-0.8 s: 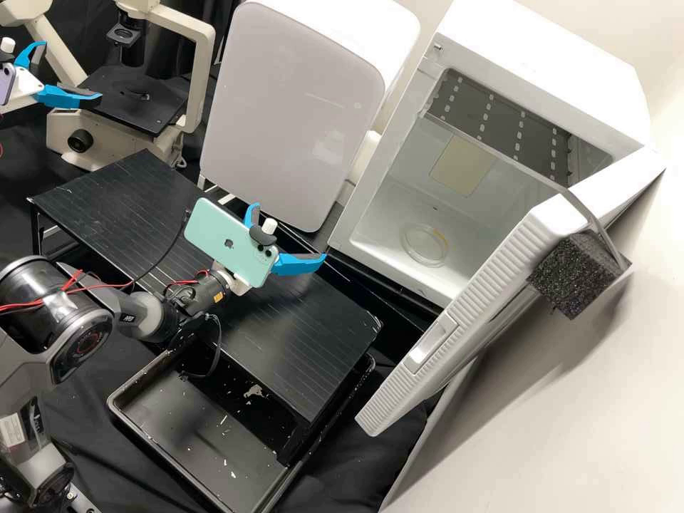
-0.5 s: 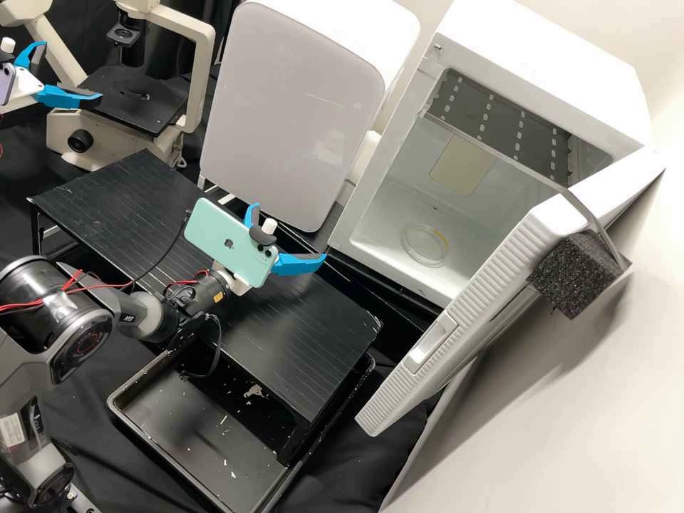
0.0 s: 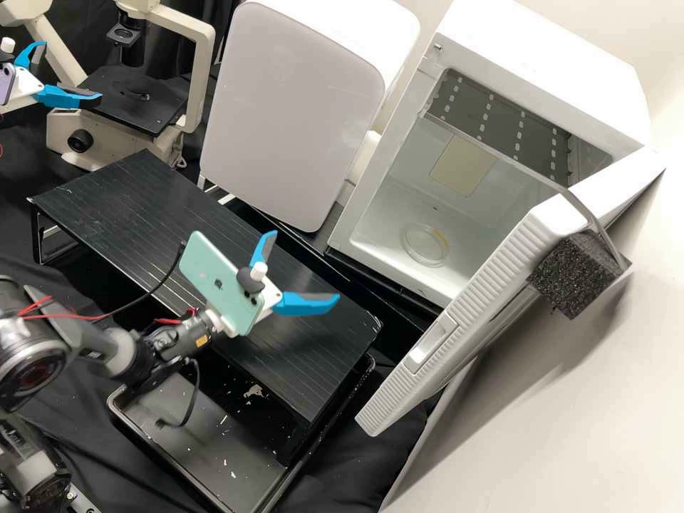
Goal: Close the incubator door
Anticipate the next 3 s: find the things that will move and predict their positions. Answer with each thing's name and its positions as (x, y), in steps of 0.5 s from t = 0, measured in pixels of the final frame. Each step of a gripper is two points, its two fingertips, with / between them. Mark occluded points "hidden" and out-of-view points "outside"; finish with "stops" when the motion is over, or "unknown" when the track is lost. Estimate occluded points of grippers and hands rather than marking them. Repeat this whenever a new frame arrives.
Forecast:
white incubator door: (509, 286) (509, 286) (509, 286) (509, 286) (498, 262) (484, 232) (473, 207)
robot's right gripper: (337, 305)/(275, 235) (353, 426)/(330, 319) (377, 441)/(360, 332) (390, 440)/(373, 332) (383, 412)/(356, 303) (347, 319)/(285, 225) (321, 271)/(242, 188)

